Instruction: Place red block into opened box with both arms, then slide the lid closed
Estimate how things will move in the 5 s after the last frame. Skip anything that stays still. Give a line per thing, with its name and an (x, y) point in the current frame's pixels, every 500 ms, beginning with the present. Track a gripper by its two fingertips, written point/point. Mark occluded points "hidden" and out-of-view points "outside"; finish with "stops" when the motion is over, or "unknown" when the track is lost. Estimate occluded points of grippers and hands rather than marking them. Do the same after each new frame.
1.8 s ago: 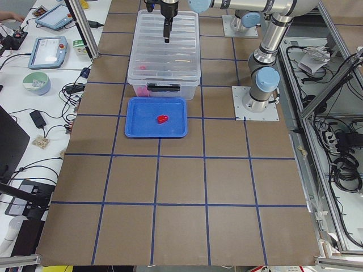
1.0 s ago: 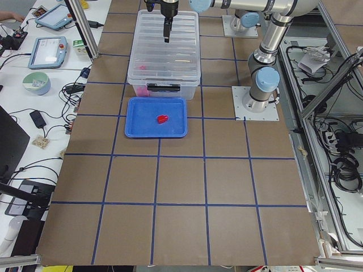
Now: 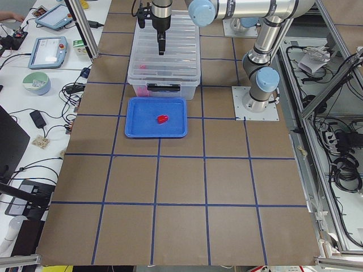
red block: (163, 119) (163, 119) (163, 119) (163, 119) (163, 119) (160, 117) (156, 115) (158, 102) (164, 83) (167, 70) hidden
translucent ribbed box lid: (166, 45) (166, 40) (166, 34) (167, 28) (167, 22) stops
left gripper: (161, 55)/(162, 50) (162, 78)/(162, 73) (164, 93)/(162, 88) (166, 108)/(163, 101) (168, 123)/(163, 115) (164, 123)/(160, 116) (160, 119)/(157, 114) (160, 106)/(158, 102) (164, 87)/(163, 82) (167, 76)/(167, 71) (171, 81)/(171, 77)

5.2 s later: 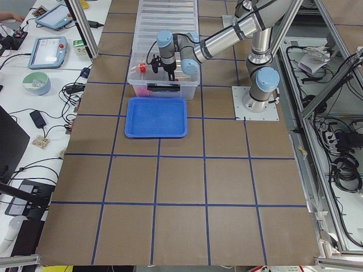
translucent ribbed box lid: (167, 21) (167, 21) (167, 21) (167, 21) (167, 22) (167, 25) (166, 31) (166, 37) (166, 42) stops
left gripper: (172, 83)/(172, 78) (170, 72)/(170, 67) (168, 61)/(168, 56) (168, 52)/(168, 47) (171, 48)/(171, 43) (174, 46)/(174, 42) stops

